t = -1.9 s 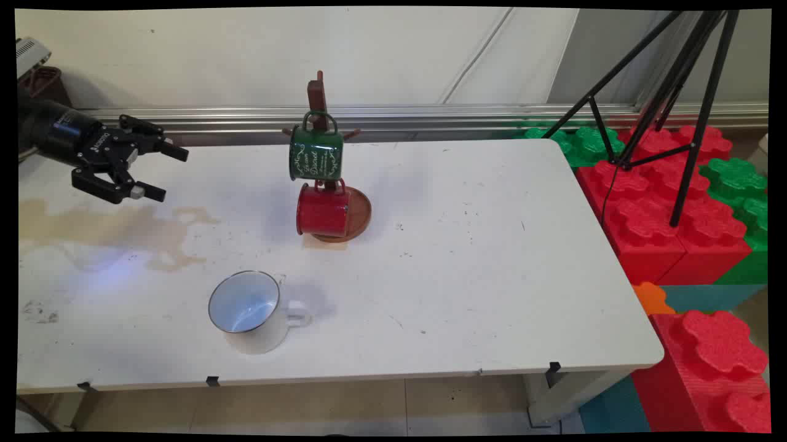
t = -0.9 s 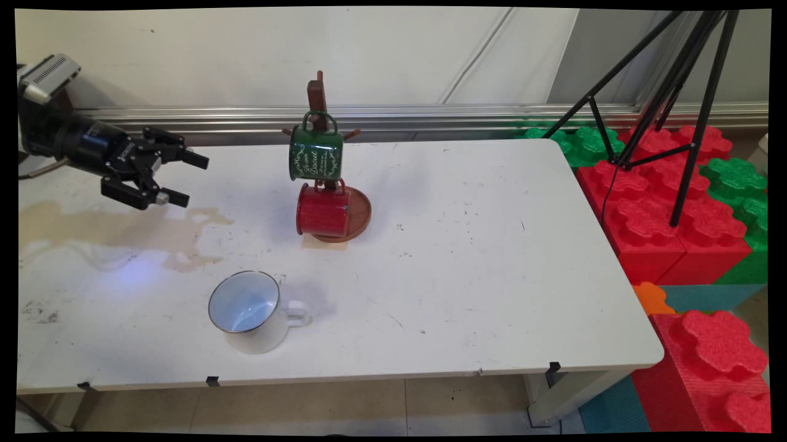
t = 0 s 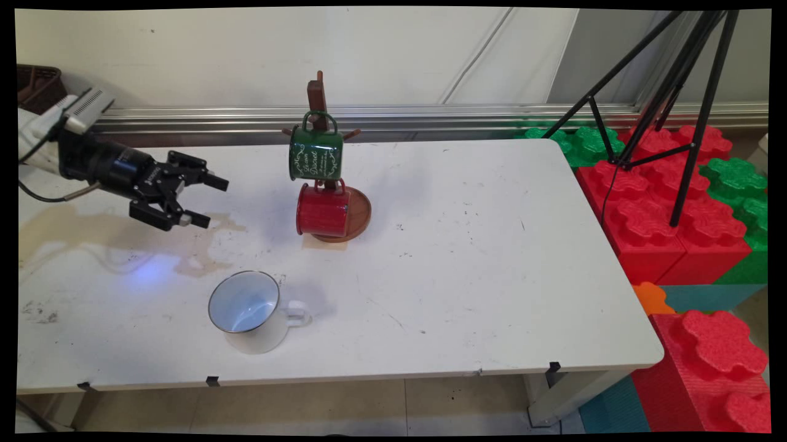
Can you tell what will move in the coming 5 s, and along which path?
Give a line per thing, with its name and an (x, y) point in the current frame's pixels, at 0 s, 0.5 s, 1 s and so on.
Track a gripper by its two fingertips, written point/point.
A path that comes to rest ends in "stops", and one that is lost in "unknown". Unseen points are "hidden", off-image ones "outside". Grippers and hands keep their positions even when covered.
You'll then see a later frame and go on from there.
black two-finger gripper: (228, 185)/(209, 223) (238, 195)/(221, 232) (250, 200)/(234, 235) (263, 201)/(249, 234) (275, 201)/(265, 233) (290, 201)/(280, 231) (305, 202)/(297, 231) (315, 206)/(311, 234) (323, 215)/(321, 230) (327, 219)/(326, 227) (327, 218)/(326, 225)

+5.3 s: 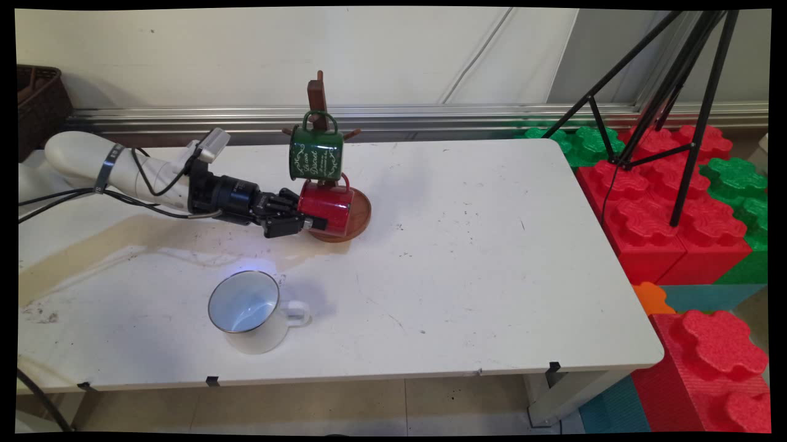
red mug: (325, 207) (317, 215) (305, 220) (287, 220) (261, 215) (232, 211) (205, 209) (183, 212) (170, 219) (163, 227) (161, 231)
black two-finger gripper: (327, 217)/(326, 225) (319, 227)/(316, 234) (307, 235)/(304, 242) (286, 235)/(283, 242) (258, 231)/(255, 238) (228, 229)/(224, 236) (201, 228)/(197, 235) (177, 232)/(173, 238) (162, 239)/(157, 245) (155, 248)/(150, 252) (152, 252)/(147, 256)

